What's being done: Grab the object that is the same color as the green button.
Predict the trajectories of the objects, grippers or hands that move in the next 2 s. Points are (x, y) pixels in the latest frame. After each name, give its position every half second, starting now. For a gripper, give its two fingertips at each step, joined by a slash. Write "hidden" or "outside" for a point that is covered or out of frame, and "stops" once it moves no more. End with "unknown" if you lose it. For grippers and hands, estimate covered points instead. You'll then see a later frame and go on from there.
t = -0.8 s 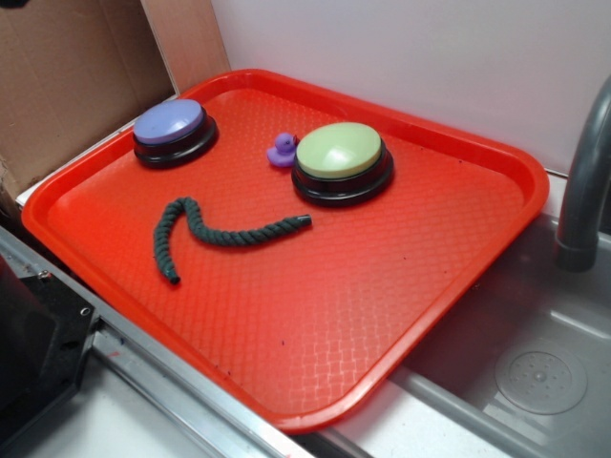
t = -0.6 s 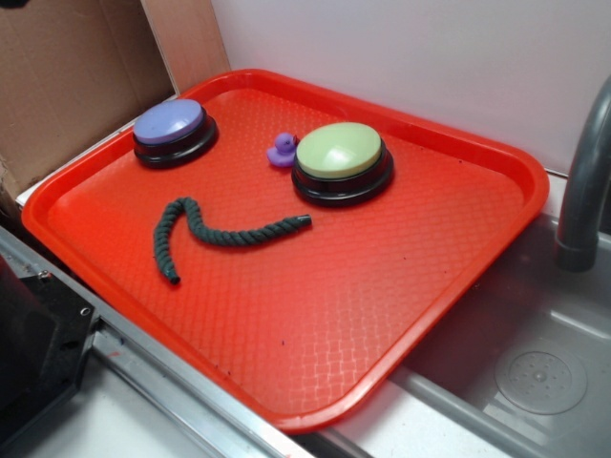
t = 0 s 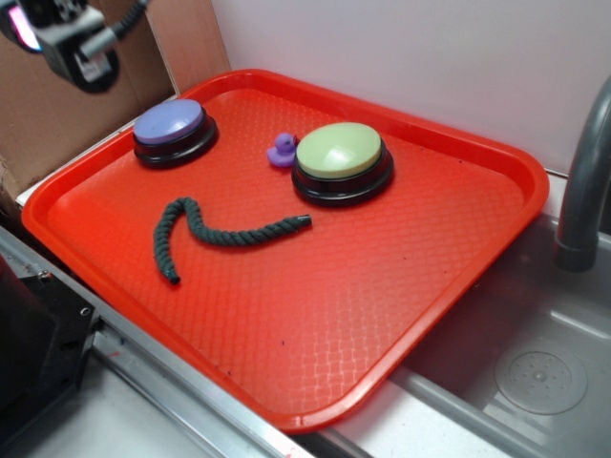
robot's right gripper: (48, 46)/(95, 71) (175, 152)/(224, 191) (228, 218)/(270, 257) (241, 231)/(272, 260) (247, 238)/(262, 253)

